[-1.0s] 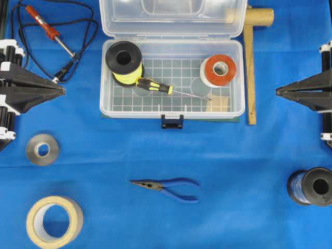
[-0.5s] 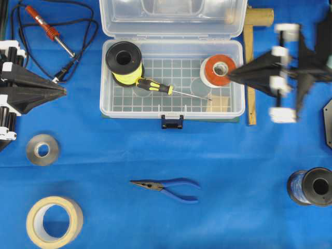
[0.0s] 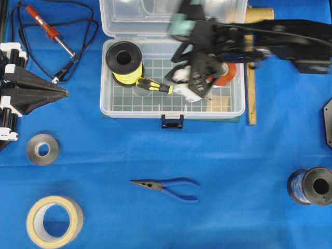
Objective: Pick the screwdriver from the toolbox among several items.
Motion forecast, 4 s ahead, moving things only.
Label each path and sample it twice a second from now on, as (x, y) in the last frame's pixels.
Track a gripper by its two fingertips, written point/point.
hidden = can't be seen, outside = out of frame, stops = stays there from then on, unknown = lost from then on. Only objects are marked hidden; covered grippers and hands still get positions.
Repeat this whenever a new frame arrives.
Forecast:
yellow and black screwdriver: (174, 90) (175, 90) (177, 90) (185, 100) (179, 145) (177, 156) stops
robot's left gripper: (64, 92)/(64, 96) (63, 93)/(62, 96) (62, 94)/(62, 97) (59, 91)/(59, 95) (59, 91)/(58, 94) stops
robot's right gripper: (164, 81)/(176, 58) (153, 97)/(167, 78) (156, 92)/(163, 82) (166, 86)/(175, 74) (154, 158)/(159, 143) (150, 173)/(154, 160) (153, 167)/(163, 137) (201, 161)/(207, 125) (269, 144)/(268, 108)

